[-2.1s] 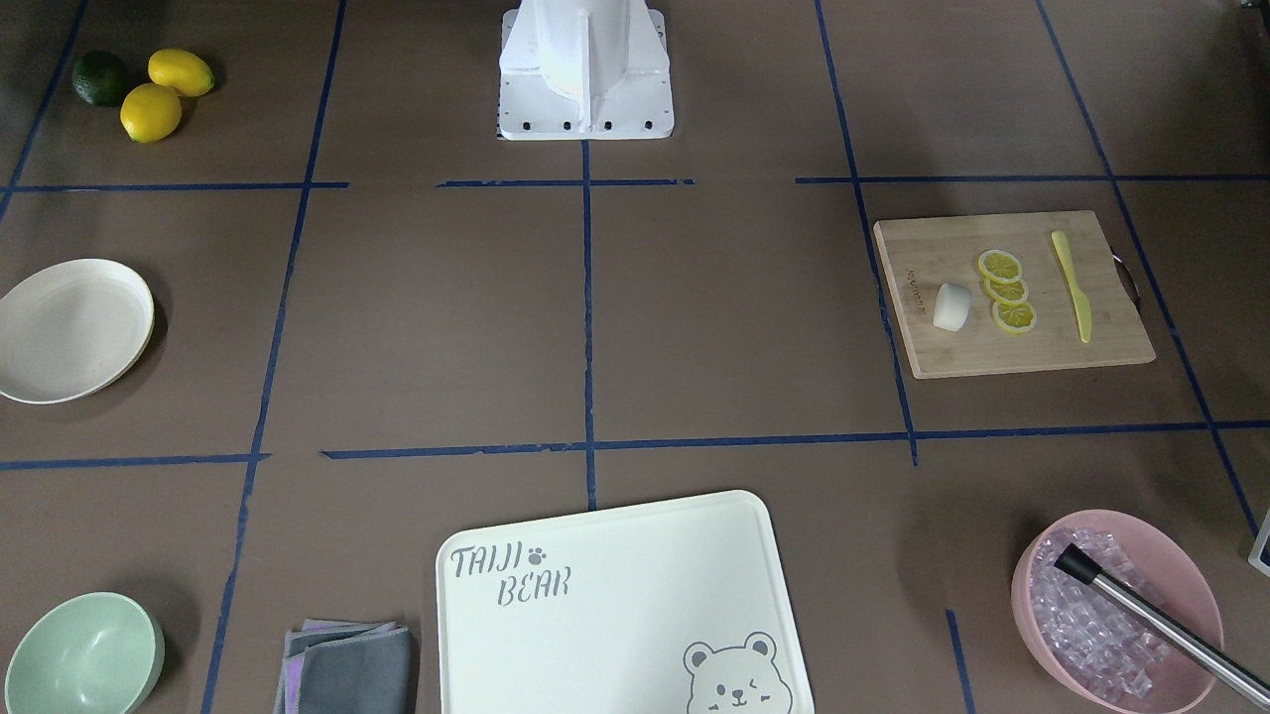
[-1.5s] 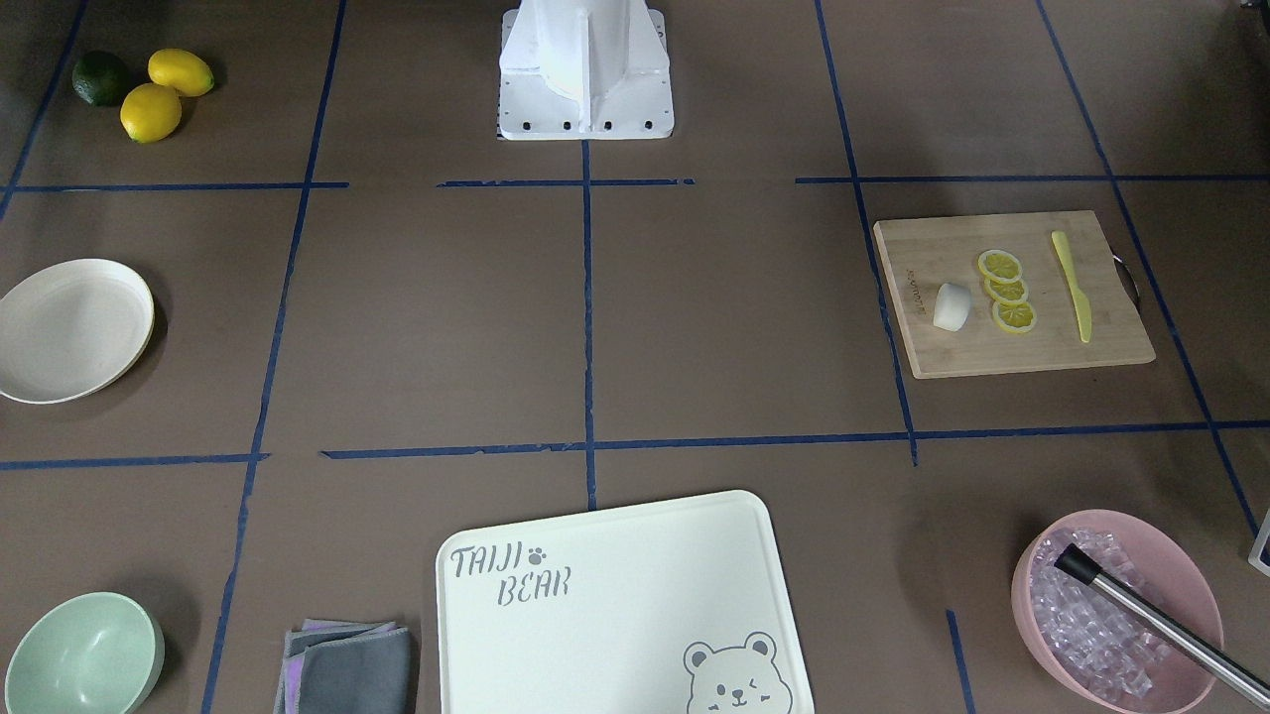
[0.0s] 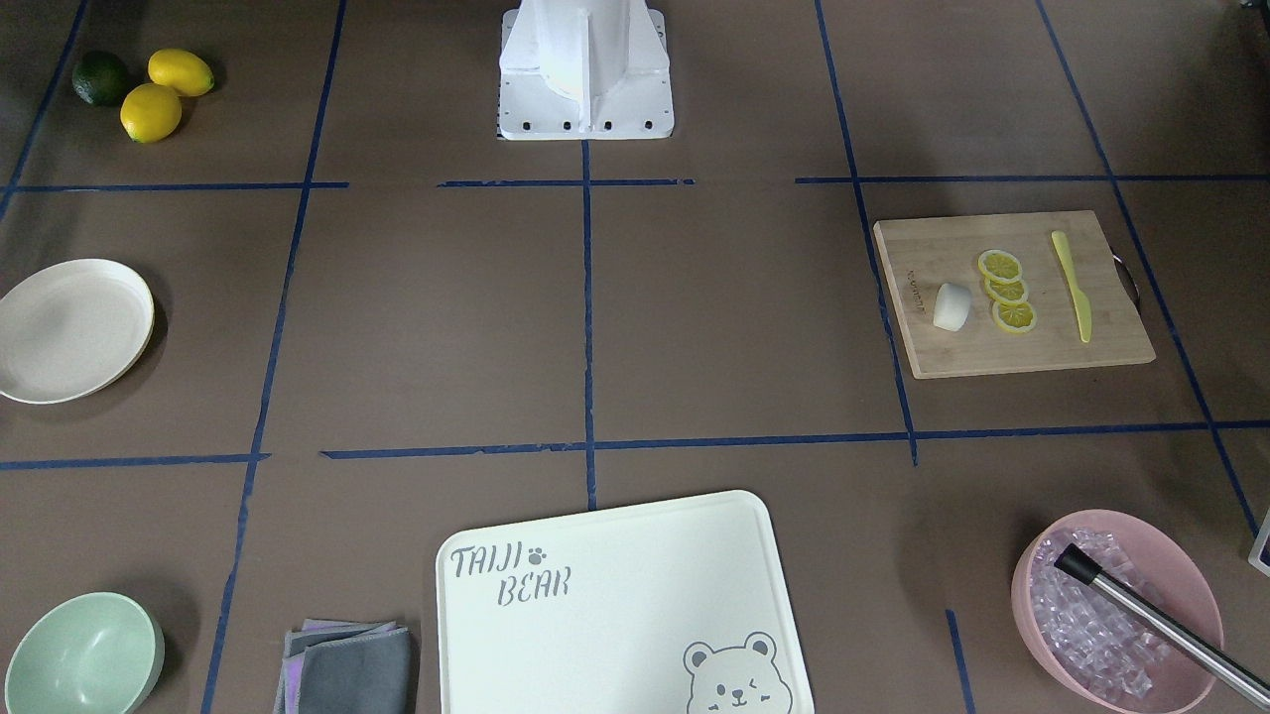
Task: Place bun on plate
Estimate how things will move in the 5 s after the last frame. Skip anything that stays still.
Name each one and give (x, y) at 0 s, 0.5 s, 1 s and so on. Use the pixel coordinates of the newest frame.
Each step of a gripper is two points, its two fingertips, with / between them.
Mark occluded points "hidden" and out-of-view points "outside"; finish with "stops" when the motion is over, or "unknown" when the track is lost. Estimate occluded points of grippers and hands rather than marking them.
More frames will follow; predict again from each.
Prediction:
round white plate: (69, 331) (69, 331) (69, 331) (69, 331) (83, 333) (146, 333) (288, 324) (461, 318) (556, 319) (575, 326) (589, 331)
robot's right gripper: outside (12, 305)/outside (42, 311)/outside (51, 312)/outside (44, 322)/(22, 324) (67, 320)/(63, 320) (234, 313)/(232, 314) (469, 305)/(466, 305) (523, 315)/(520, 315) (527, 315)/(521, 315) (524, 306)/(478, 305)

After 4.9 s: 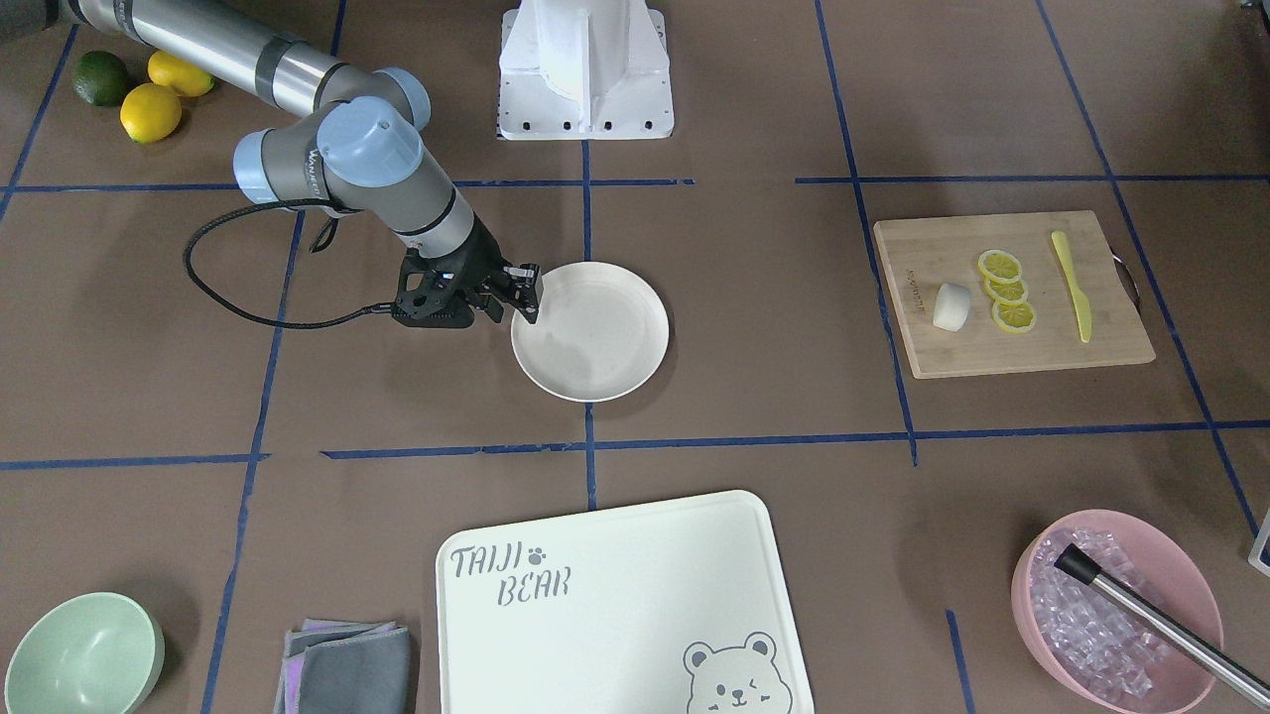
small white bun: (952, 307) (952, 307) (952, 307) (952, 307) (952, 307) (952, 307) (952, 307) (926, 304) (849, 294) (771, 285) (703, 281)
robot's left gripper: outside (1252, 222)/(1175, 204) (1090, 265)/(1020, 240) (1022, 302)/(955, 278) (1002, 311)/(937, 289) (981, 312)/(919, 290) (974, 313)/(916, 291) (970, 317)/(925, 301) (945, 312)/(935, 308) (851, 304)/(839, 300) (678, 267)/(666, 265)
robot's right gripper: (537, 313)/(501, 312) (416, 302)/(355, 294) (180, 296)/(116, 296) (35, 265)/outside outside stops

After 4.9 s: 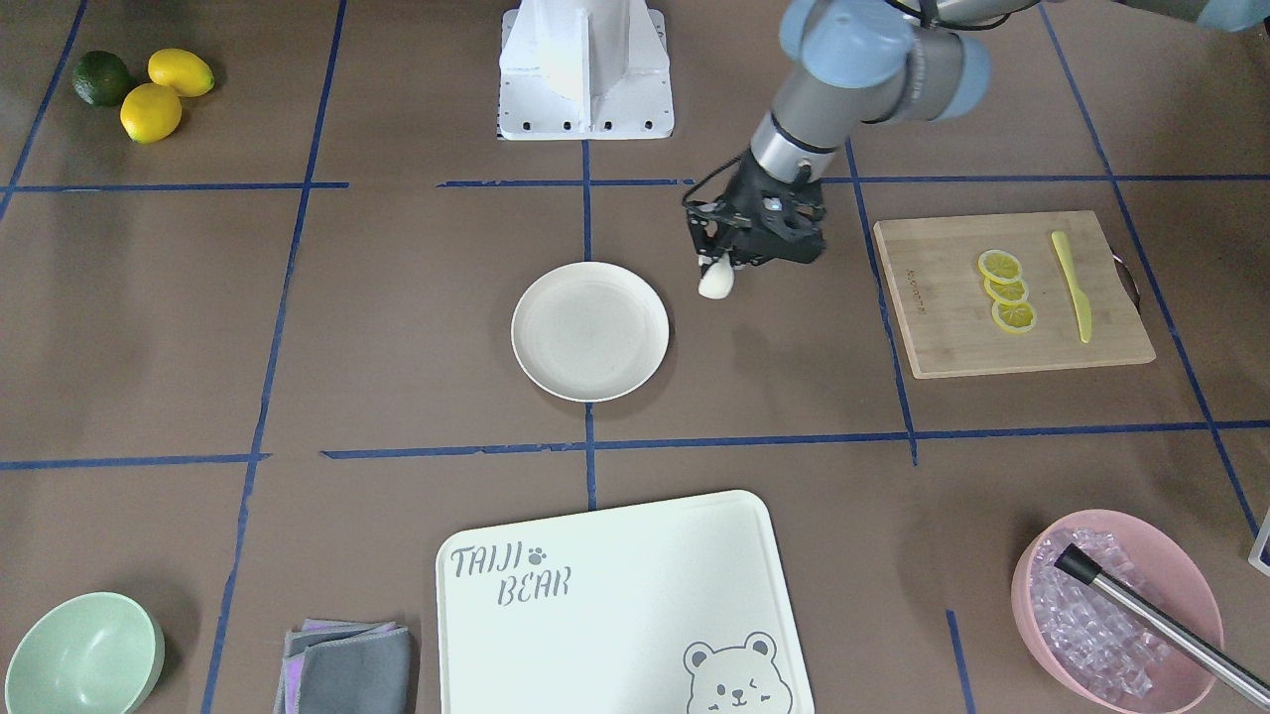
small white bun: (716, 278) (671, 289) (625, 301) (580, 313) stops
robot's left gripper: (726, 278)/(713, 275) (610, 275)/(597, 274) (586, 303)/(572, 303) (591, 313)/(573, 313) (597, 317)/(575, 316) (620, 312)/(556, 311) (677, 277)/(605, 272) (871, 268)/(794, 254) (1145, 270)/(1060, 242) outside/(1250, 227) outside

